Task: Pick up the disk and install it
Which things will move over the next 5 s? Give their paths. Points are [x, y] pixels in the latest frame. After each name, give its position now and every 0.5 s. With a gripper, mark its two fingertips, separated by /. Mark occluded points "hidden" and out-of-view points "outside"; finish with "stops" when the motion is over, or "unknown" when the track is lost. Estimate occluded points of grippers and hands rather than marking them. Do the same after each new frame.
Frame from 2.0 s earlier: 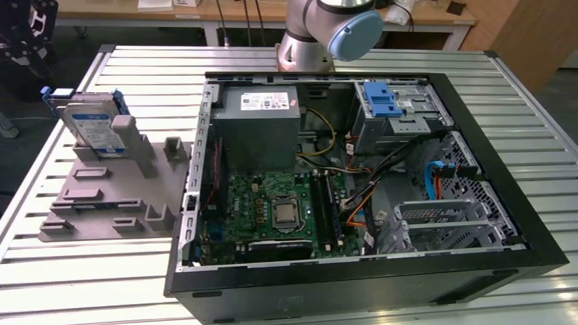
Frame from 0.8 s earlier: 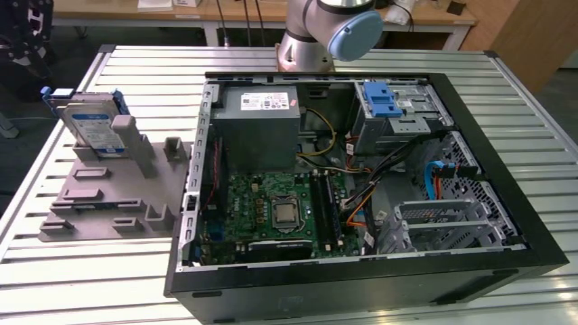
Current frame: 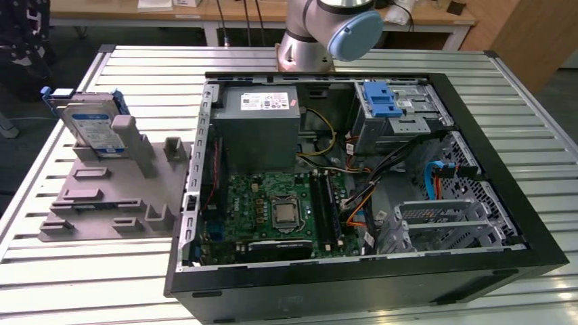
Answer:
black robot gripper: [43, 79]/[51, 61] [43, 79]/[50, 62] [43, 79]/[50, 62] [43, 79]/[50, 62] [43, 79]/[50, 62] [43, 79]/[50, 62] [43, 80]/[50, 63] [43, 82]/[50, 65] [42, 87]/[51, 69] [42, 93]/[54, 74] [43, 99]/[57, 78]

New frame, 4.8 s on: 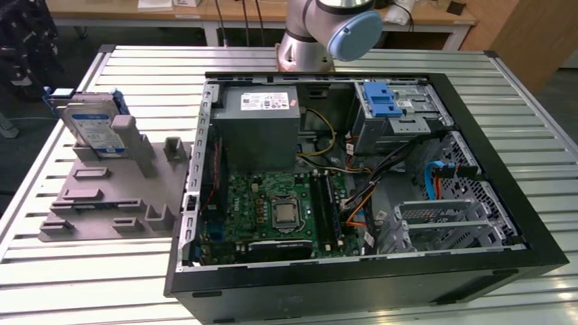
black robot gripper: [42, 97]/[56, 77] [45, 101]/[59, 81] [48, 105]/[62, 85] [50, 108]/[64, 87] [51, 108]/[65, 88] [53, 111]/[68, 90] [56, 113]/[70, 93] [58, 114]/[71, 94] [60, 115]/[73, 95] stops

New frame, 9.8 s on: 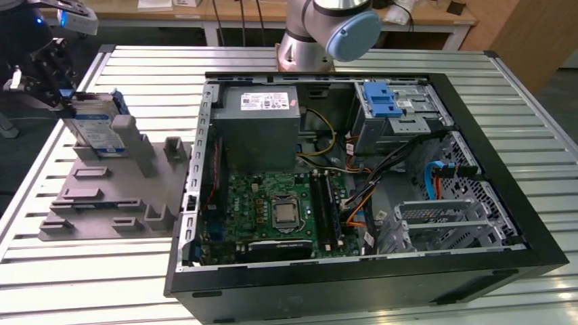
black robot gripper: [68, 116]/[73, 105] [67, 116]/[73, 104] [67, 115]/[73, 103] [67, 114]/[72, 103] [66, 113]/[71, 102] [65, 112]/[71, 100] [64, 111]/[69, 99] [63, 110]/[68, 98] stops

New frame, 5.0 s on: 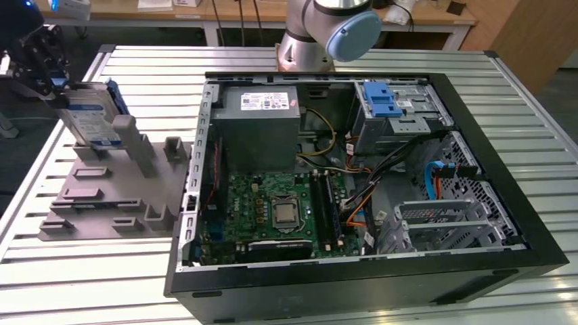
hard disk in blue caddy: [89, 116] [89, 114] [88, 113] [88, 111] [86, 109] [85, 107] [85, 105] [84, 103] [83, 101] stops
black robot gripper: [61, 107]/[67, 95] [60, 105]/[66, 93] [59, 104]/[64, 92] [58, 102]/[63, 90] [56, 99]/[61, 88] [54, 97]/[60, 85] [53, 95]/[59, 83] [51, 93]/[57, 81] [50, 90]/[55, 79] [48, 88]/[54, 76] [47, 86]/[52, 75]

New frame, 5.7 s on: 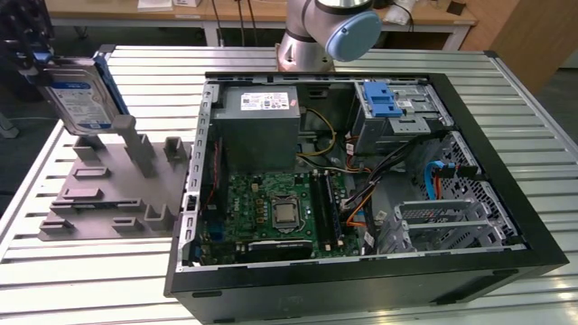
hard disk in blue caddy: [80, 95] [80, 94] [79, 92] [78, 89] [77, 88] [76, 86] [76, 84] [75, 82] stops
black robot gripper: [45, 84]/[51, 72] [44, 82]/[49, 70] [42, 80]/[48, 68] [41, 78]/[46, 66] [40, 75]/[45, 64] [38, 73]/[44, 62] [37, 72]/[42, 60] [35, 70]/[41, 58] [34, 68]/[40, 56] stops

